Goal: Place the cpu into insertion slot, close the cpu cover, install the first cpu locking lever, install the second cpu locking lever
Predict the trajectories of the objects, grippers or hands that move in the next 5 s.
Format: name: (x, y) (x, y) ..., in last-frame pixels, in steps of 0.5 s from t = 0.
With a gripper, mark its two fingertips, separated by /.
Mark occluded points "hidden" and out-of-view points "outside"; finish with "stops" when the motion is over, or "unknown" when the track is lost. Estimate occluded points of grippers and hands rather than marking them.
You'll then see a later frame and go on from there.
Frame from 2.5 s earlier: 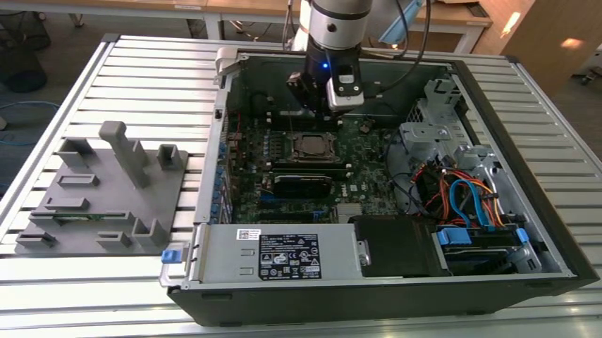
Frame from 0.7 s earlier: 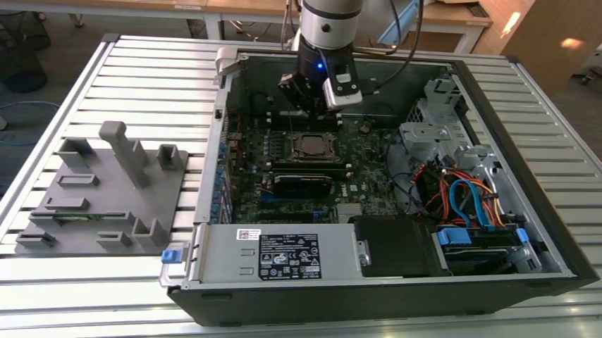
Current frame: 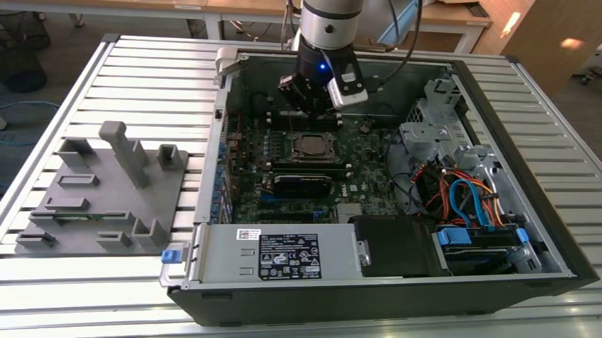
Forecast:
gripper: (312, 129)/(312, 129) (309, 129)/(309, 129) (309, 129)/(308, 129) (308, 129)/(308, 129) (304, 129)/(304, 129) (299, 129)/(299, 129) (295, 129)/(295, 129) (292, 129)/(292, 129) stops

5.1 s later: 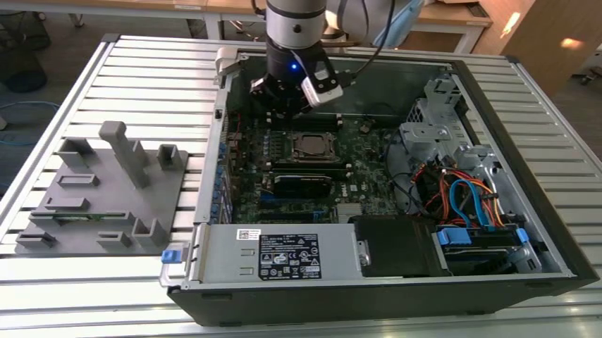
gripper: (288, 129)/(288, 129) (286, 128)/(286, 128) (285, 126)/(285, 126) (285, 124)/(285, 124) (285, 122)/(285, 122) (284, 120)/(284, 120) (284, 118)/(284, 118) stops

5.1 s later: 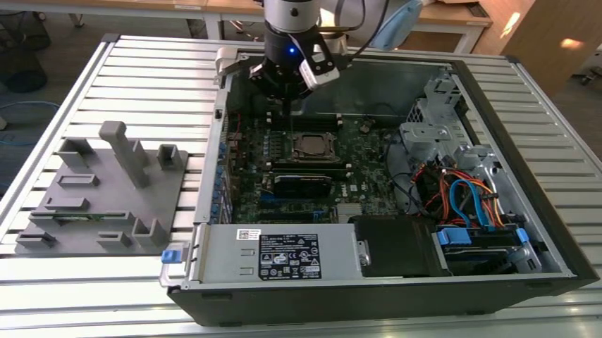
metal CPU locking lever: (292, 122) (297, 123) (303, 124) (308, 126) stops
gripper: (287, 115)/(287, 115) (290, 115)/(290, 115) (293, 115)/(293, 115) (295, 115)/(295, 115) (295, 115)/(295, 115) (295, 115)/(295, 115) (295, 114)/(295, 114) (295, 115)/(295, 115) (297, 117)/(297, 117) (299, 119)/(299, 119) (302, 120)/(302, 120)

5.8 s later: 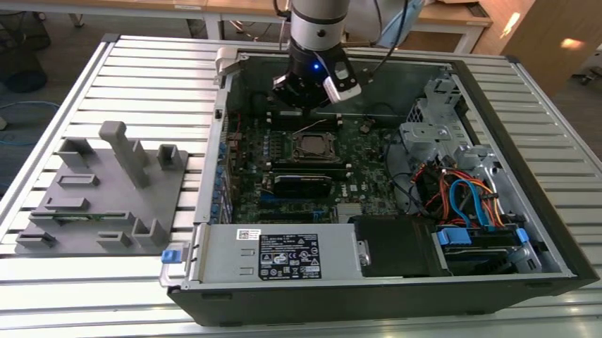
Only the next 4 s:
gripper: (306, 121)/(306, 121) (308, 122)/(308, 122) (310, 122)/(309, 122) (311, 123)/(311, 123) (312, 123)/(312, 123) (313, 124)/(313, 124) stops

